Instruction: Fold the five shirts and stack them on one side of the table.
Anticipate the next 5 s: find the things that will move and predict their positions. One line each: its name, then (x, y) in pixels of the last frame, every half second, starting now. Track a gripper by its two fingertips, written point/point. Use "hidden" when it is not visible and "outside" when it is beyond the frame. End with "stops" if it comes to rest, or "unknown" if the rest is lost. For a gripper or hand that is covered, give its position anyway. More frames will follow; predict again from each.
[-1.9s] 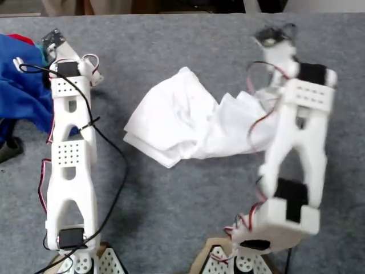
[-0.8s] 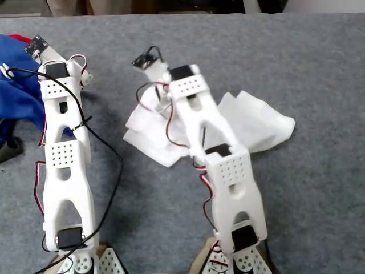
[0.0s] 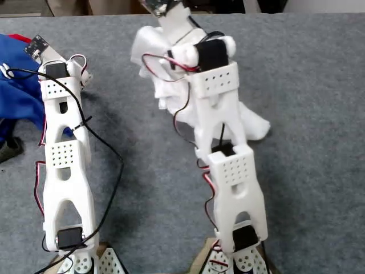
white printed T-shirt: (194, 88) (192, 68) (218, 81) (245, 102) (256, 112) (260, 115) (259, 116) stops
left gripper: (78, 96)/(70, 100) (78, 96)/(70, 100) (80, 96)/(72, 100) (124, 101)/(111, 102) (182, 119)/(165, 116) (197, 126)/(185, 123) (180, 121)/(170, 119) (160, 115)/(149, 113) stops
right gripper: (179, 64)/(184, 62) (190, 36)/(195, 33) (234, 49)/(239, 49) (283, 85)/(287, 86) (298, 106)/(305, 109) (297, 101)/(310, 105) (275, 93)/(291, 95) (246, 92)/(263, 92) (250, 94)/(266, 93) (255, 95)/(267, 94) (259, 94)/(265, 94)

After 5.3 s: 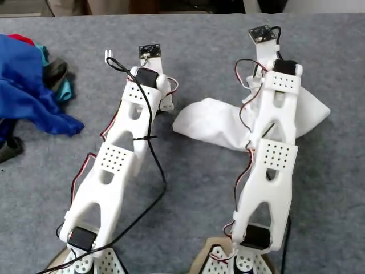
white printed T-shirt: (257, 116) (259, 111) (273, 96) (290, 93) (286, 102) (283, 110) (280, 112) (276, 111) stops
left gripper: (159, 115)/(148, 113) (157, 113)/(146, 111) (150, 106)/(138, 104) (168, 112)/(153, 108) (217, 126)/(202, 116) (221, 127)/(214, 122) (207, 115)/(201, 112) (193, 103)/(182, 99) (226, 125)/(212, 116) (229, 131)/(214, 122) (235, 130)/(222, 122)
right gripper: (260, 94)/(265, 94) (266, 77)/(271, 77) (296, 27)/(301, 28) (336, 12)/(342, 13) (316, 51)/(321, 52) (314, 79)/(318, 81) (313, 85)/(318, 87) (312, 84)/(317, 86) (319, 86)/(324, 87) stops

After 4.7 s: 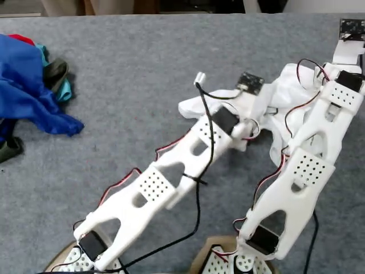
white printed T-shirt: (276, 111) (276, 111) (276, 111) (276, 111) (276, 111) (274, 110) (271, 102) (234, 87) (202, 106) (208, 139) (215, 134)
left gripper: (236, 136)/(222, 127) (235, 127)/(222, 118) (234, 127)/(224, 121) (233, 127)/(227, 123) (232, 126)/(228, 124) (219, 109)/(215, 106) (195, 82)/(191, 79) (125, 25)/(119, 25) (44, 10)/(37, 11) (39, 74)/(32, 74) (73, 94)/(67, 94)
right gripper: (319, 86)/(324, 87) (319, 86)/(324, 87) (319, 86)/(324, 87) (319, 86)/(324, 87) (319, 86)/(324, 87) (317, 81)/(321, 83) (320, 61)/(325, 63) (347, 28)/(353, 29) (361, 62)/(364, 64) (364, 92)/(364, 95) (333, 68)/(336, 70)

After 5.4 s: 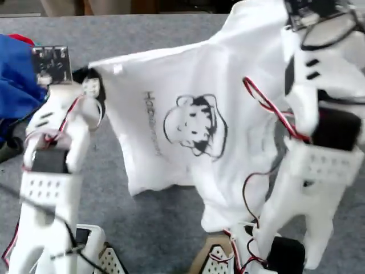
white printed T-shirt: (208, 114) (194, 110) (193, 112) (193, 135) (195, 146) (196, 150) (196, 152) stops
left gripper: (93, 68)/(87, 68) (109, 39)/(104, 39) (112, 46)/(107, 46) (118, 84)/(113, 83) (119, 113)/(113, 112) (115, 146)/(109, 144) (112, 158)/(107, 157) (115, 160)/(109, 159) (110, 149)/(100, 149) (105, 138)/(92, 139) (100, 127)/(83, 129)
right gripper: (291, 38)/(297, 37) (267, 35)/(272, 34) (267, 43)/(272, 42) (267, 72)/(272, 70) (267, 106)/(273, 103) (249, 175)/(254, 172) (248, 191)/(253, 188) (246, 194)/(252, 190) (248, 193)/(262, 178) (250, 193)/(272, 166) (253, 193)/(282, 155)

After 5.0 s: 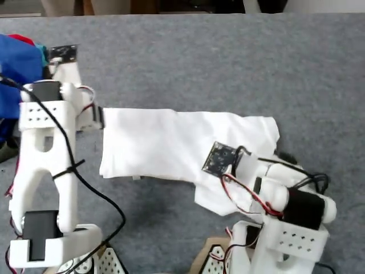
white printed T-shirt: (196, 154) (196, 154) (196, 154) (194, 148) (190, 139) (187, 131) stops
left gripper: (100, 127)/(83, 129) (132, 131)/(112, 132) (129, 131)/(111, 133) (128, 119)/(110, 122) (121, 102)/(104, 106) (113, 89)/(97, 94) (101, 97)/(87, 101) (94, 124)/(82, 126) (86, 145)/(76, 147) stops
right gripper: (253, 193)/(282, 155) (244, 187)/(268, 151) (246, 159)/(273, 139) (255, 139)/(273, 128) (255, 120)/(271, 111) (254, 105)/(269, 97) (244, 116)/(259, 106) (220, 162)/(236, 150) (207, 167)/(222, 155) (206, 165)/(221, 153) (205, 165)/(219, 154)

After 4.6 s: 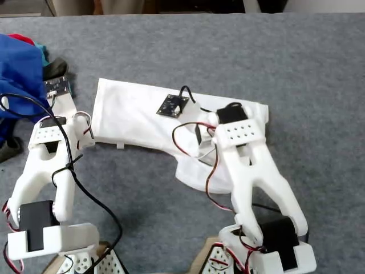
left gripper: (85, 144)/(75, 146) (85, 144)/(75, 146) (85, 144)/(75, 146) (85, 144)/(75, 146) (85, 144)/(75, 146) (81, 135)/(71, 138) (102, 125)/(89, 127) (111, 121)/(99, 123) (103, 117)/(93, 119) (97, 116)/(87, 118) (89, 136)/(78, 138)
right gripper: (206, 164)/(221, 152) (204, 165)/(218, 154) (203, 166)/(216, 155) (194, 176)/(206, 165) (190, 185)/(202, 174) (212, 150)/(225, 140) (236, 122)/(249, 113) (246, 125)/(259, 116) (250, 123)/(262, 114) (246, 124)/(258, 115) (225, 164)/(236, 153)

